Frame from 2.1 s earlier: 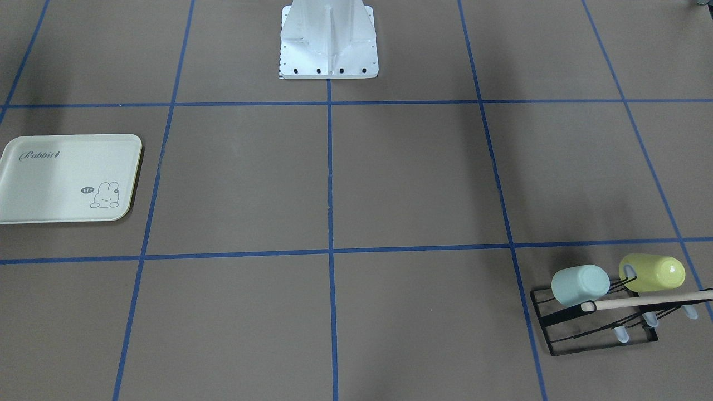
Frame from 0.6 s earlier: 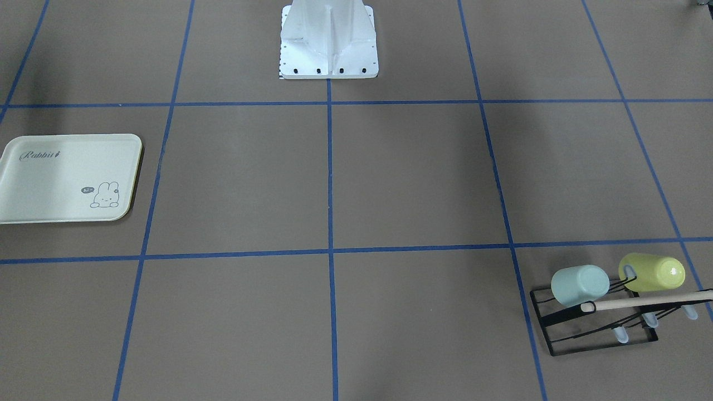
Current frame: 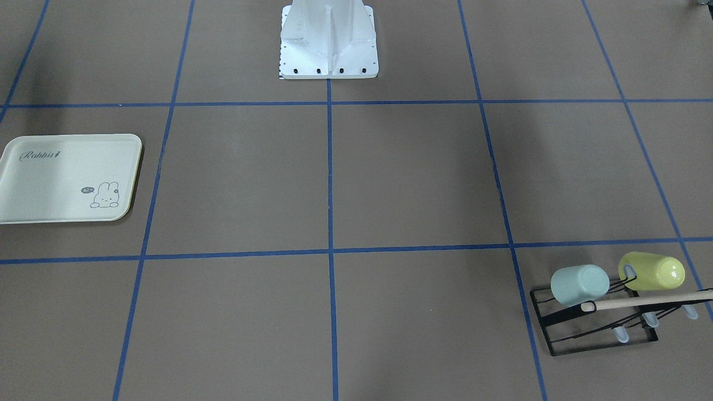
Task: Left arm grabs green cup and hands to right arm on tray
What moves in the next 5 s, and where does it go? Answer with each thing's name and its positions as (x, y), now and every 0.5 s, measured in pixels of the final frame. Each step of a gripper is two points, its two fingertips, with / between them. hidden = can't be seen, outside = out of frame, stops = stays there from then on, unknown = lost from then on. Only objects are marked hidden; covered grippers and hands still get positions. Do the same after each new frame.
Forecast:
pale green cup: (580, 284) (580, 284) (580, 284) (580, 284) (580, 284) (583, 284) (589, 285) (595, 285) (607, 268) (621, 248) (540, 227)
robot's left gripper: outside outside/(682, 200) (654, 247)/(602, 239) (617, 261)/(567, 254) (606, 275)/(558, 269) (605, 282)/(559, 276) (601, 284)/(567, 279) (617, 285)/(581, 280) (635, 265)/(596, 258) (643, 243)/(604, 239) (566, 228)/(534, 226)

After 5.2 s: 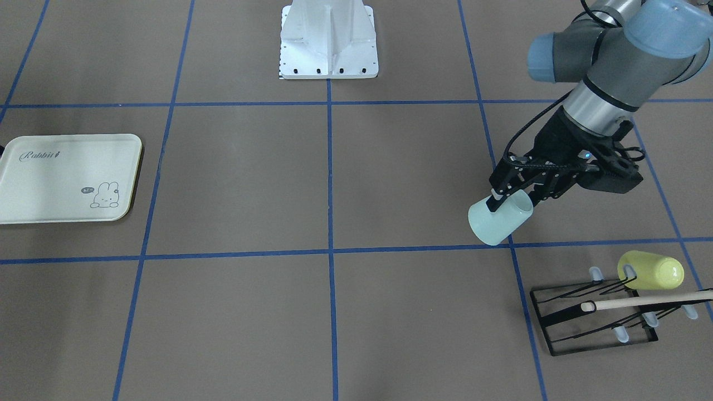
pale green cup: (500, 216) (453, 171) (405, 125) (383, 83) (369, 43) (364, 23) (350, 13) (336, 8) (333, 7) stops
robot's left gripper: (521, 212)/(492, 209) (454, 172)/(430, 163) (417, 128)/(397, 112) (390, 94)/(373, 74) (381, 53)/(369, 27) (377, 33)/(368, 5) (361, 21)/outside (348, 15)/outside (346, 15)/outside stops
robot's right gripper: outside (108, 156)/(76, 160) (180, 116)/(152, 133) (209, 67)/(190, 97) (244, 11)/(243, 55) outside/(258, 15) outside/(263, 8) outside/(291, 9) outside/(309, 5) outside/(315, 5) outside/(317, 8)

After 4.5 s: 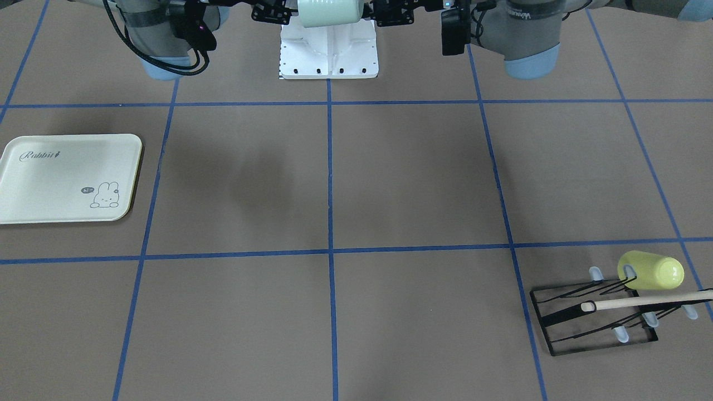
pale green cup: (330, 6) (329, 5) (328, 5) (327, 6) (322, 12) (301, 34) (244, 89) (187, 133) (126, 143) (65, 154) (16, 160)
robot's left gripper: (344, 15)/outside (342, 12)/outside (342, 13)/outside (343, 12)/outside (350, 15)/outside (364, 35)/outside (375, 54)/(359, 19) (406, 102)/(380, 79) (455, 148)/(422, 132) (555, 185)/(515, 169) (666, 187)/(620, 170)
robot's right gripper: outside/(315, 5) outside/(317, 8) outside/(321, 4) outside outside (300, 20)/(300, 22) (249, 95)/(248, 96) (201, 136)/(200, 136) (159, 166)/(158, 166) (92, 168)/(90, 168) (28, 154)/(26, 154)

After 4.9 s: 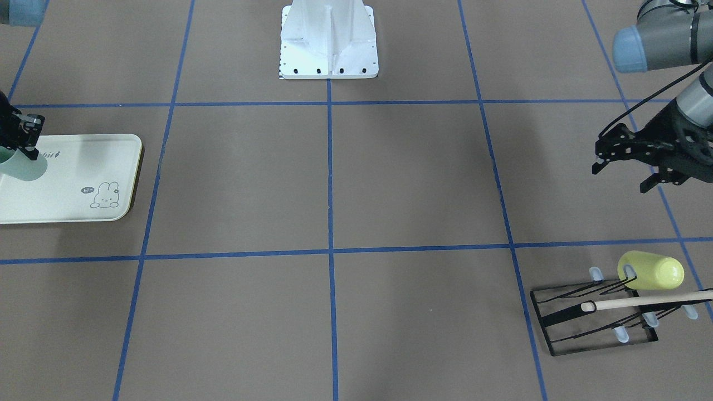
pale green cup: (19, 162) (9, 154) (4, 150) (32, 162) (52, 168) (65, 172) stops
robot's left gripper: (637, 189)/(592, 172) outside/(703, 159) outside outside outside outside outside outside outside outside outside
robot's right gripper: (38, 157)/(36, 157) (14, 146)/(12, 146) (12, 142)/(10, 143) (40, 155)/(38, 155) (80, 169)/(69, 169) (86, 162)/(45, 164) (44, 152)/outside outside outside outside outside

